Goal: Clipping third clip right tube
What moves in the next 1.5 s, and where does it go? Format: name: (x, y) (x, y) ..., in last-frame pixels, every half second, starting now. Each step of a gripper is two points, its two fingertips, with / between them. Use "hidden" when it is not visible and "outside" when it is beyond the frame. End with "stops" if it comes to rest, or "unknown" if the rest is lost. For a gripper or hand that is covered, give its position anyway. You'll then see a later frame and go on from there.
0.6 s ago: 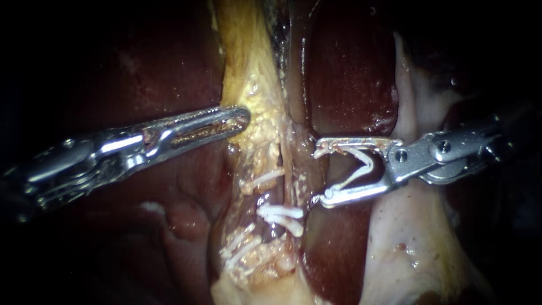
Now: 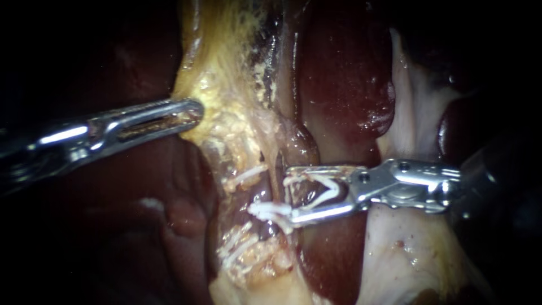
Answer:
white surgical clip: (313, 192) (283, 191) (269, 199) (258, 204)
yellowish gallbladder: (228, 76) (213, 75) stops
left gripper (forceps): (203, 108)/(201, 119) (178, 105)/(175, 116) stops
right gripper (clip applier): (286, 172)/(286, 220) (258, 172)/(255, 212) (241, 183)/(244, 217) (227, 192)/(235, 221)

